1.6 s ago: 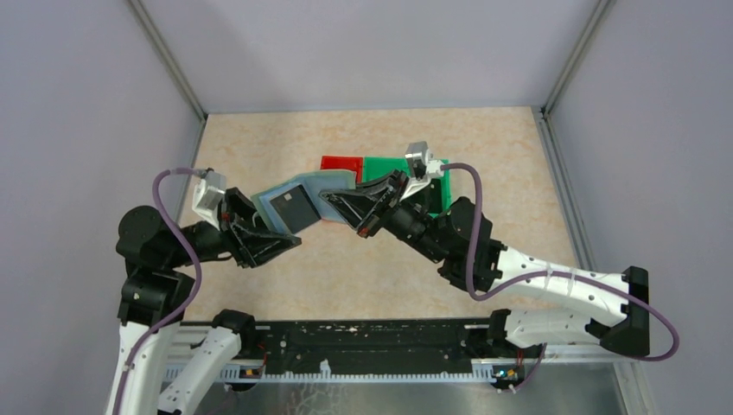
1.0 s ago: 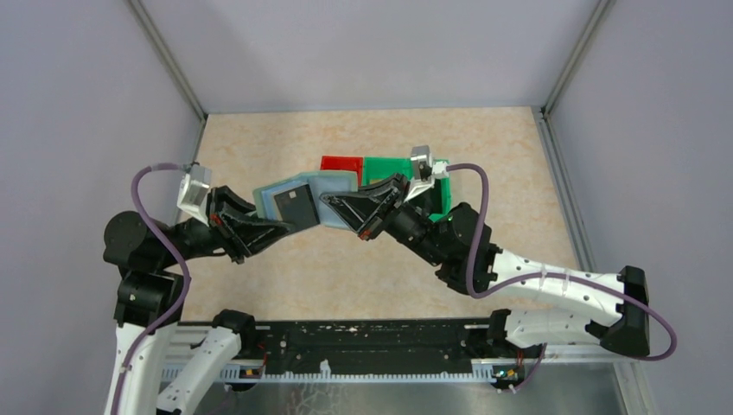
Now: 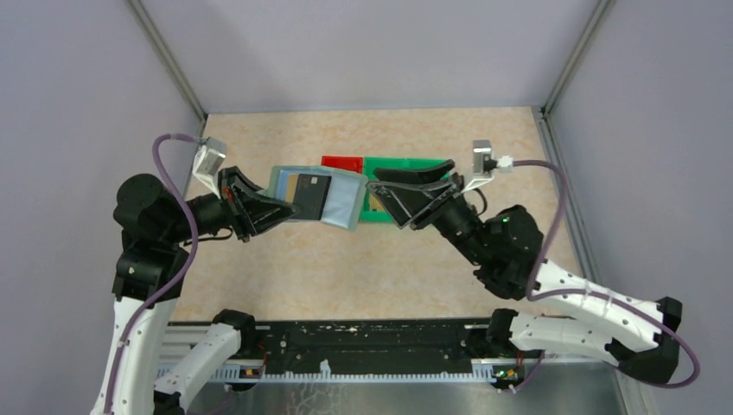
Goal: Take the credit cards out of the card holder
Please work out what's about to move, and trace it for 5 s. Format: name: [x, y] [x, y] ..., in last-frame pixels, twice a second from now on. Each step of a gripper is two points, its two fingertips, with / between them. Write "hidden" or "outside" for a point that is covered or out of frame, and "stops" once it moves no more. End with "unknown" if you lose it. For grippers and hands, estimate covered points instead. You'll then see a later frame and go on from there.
green and blue card holder: [318, 196] [320, 200] [321, 205] [320, 206] [318, 209] [319, 210] [321, 211] [323, 208] [323, 206] [326, 200] [322, 191]
black credit card: [310, 197] [313, 201] [316, 207] [315, 211] [315, 213] [315, 214] [323, 215] [327, 215] [331, 212] [354, 206] [411, 195]
robot's left gripper: [300, 204]/[300, 205] [305, 205]/[305, 205] [303, 214]/[303, 215] [302, 218]/[302, 219] [302, 219]/[302, 220] [302, 220]/[302, 221] [303, 220]/[303, 223] [303, 221]/[303, 221] [303, 219]/[303, 219] [304, 209]/[304, 209] [301, 199]/[301, 199]
robot's right gripper: [369, 180]/[375, 169] [314, 202]/[319, 189] [330, 222]/[333, 210] [329, 220]/[330, 211] [324, 218]/[324, 215] [324, 215]/[324, 214] [334, 216]/[334, 215] [340, 218]/[340, 217] [333, 219]/[332, 214] [361, 205]/[361, 205] [414, 186]/[414, 186]

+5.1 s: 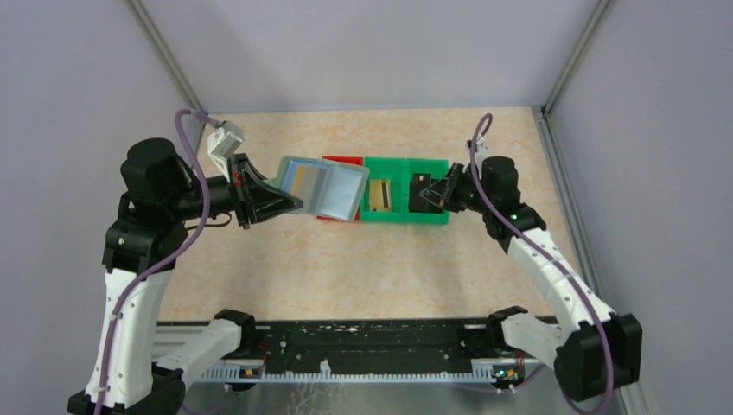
green and blue card holder: [321, 188] [321, 190] [321, 191] [321, 193] [321, 191] [321, 190] [318, 194] [324, 199] [326, 203] [318, 192] [324, 205]
gold credit card with black stripe: [307, 188] [307, 190] [307, 191] [307, 191] [308, 191] [308, 191] [305, 192] [308, 197] [309, 203] [304, 193] [309, 207]
robot's left gripper: [301, 200]/[301, 200] [301, 202]/[301, 202] [300, 203]/[300, 203] [300, 205]/[300, 205] [300, 206]/[300, 206] [300, 208]/[300, 208] [299, 204]/[300, 208] [302, 211]/[302, 211] [302, 213]/[302, 213] [296, 204]/[296, 204] [301, 222]/[301, 222]
robot's right gripper: [421, 193]/[421, 193] [428, 183]/[429, 183] [423, 185]/[429, 187] [406, 145]/[426, 147] [352, 202]/[359, 186] [303, 208]/[322, 188] [315, 191]/[317, 189] [327, 197]/[328, 196] [332, 203]/[349, 182] [323, 192]/[349, 174] [346, 203]/[352, 195]

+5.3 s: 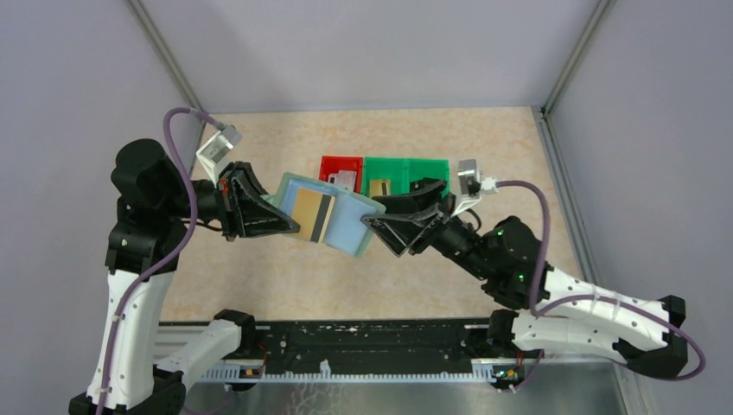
green and blue card holder: [328, 213] [328, 193] [324, 194] [322, 198] [321, 200] [321, 202] [327, 199] [327, 190] [321, 187] [319, 201] [320, 208]
gold credit card with black stripe: [312, 216] [317, 195] [315, 197] [316, 202] [317, 206] [323, 209] [338, 208] [356, 205] [381, 189] [397, 183] [388, 187]
robot's left gripper: [300, 224]/[300, 224] [307, 205]/[307, 205] [304, 207]/[304, 207] [303, 213]/[303, 213] [303, 214]/[303, 214] [302, 217]/[302, 217] [303, 209]/[303, 209] [302, 201]/[302, 201] [299, 198]/[299, 198] [292, 207]/[292, 207] [293, 215]/[293, 215]
robot's right gripper: [363, 214]/[371, 198] [362, 206]/[367, 174] [325, 219]/[329, 205] [325, 223]/[326, 210] [318, 214]/[319, 214] [328, 219]/[328, 218] [343, 221]/[343, 220] [355, 219]/[355, 219] [390, 196]/[390, 195] [399, 191]/[400, 191] [387, 187]/[388, 187]

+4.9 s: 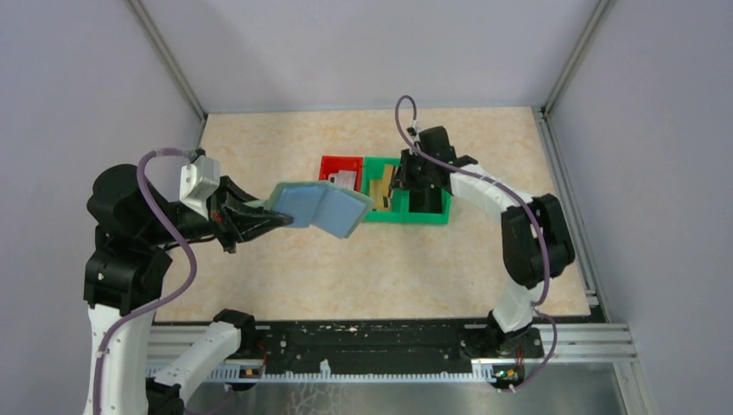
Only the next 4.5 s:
green and blue card holder: [320, 207] [320, 214] [321, 230] [302, 266] [301, 263] stops
robot's left gripper: [292, 215]/[292, 215] [293, 222]/[293, 222] [299, 225]/[299, 227] [320, 252]/[320, 252] [311, 216]/[318, 239] [246, 178]/[269, 187] [257, 205]/[279, 208] [253, 200]/[278, 205] [256, 193]/[283, 198] [256, 193]/[284, 198]
robot's right gripper: [389, 188]/[390, 188] [375, 187]/[392, 187] [386, 167]/[412, 161] [402, 204]/[430, 204] [428, 192]/[459, 196] [478, 192]/[512, 205] [515, 206]/[541, 230] [509, 206]/[537, 227] [485, 203]/[517, 213] [484, 196]/[517, 205]

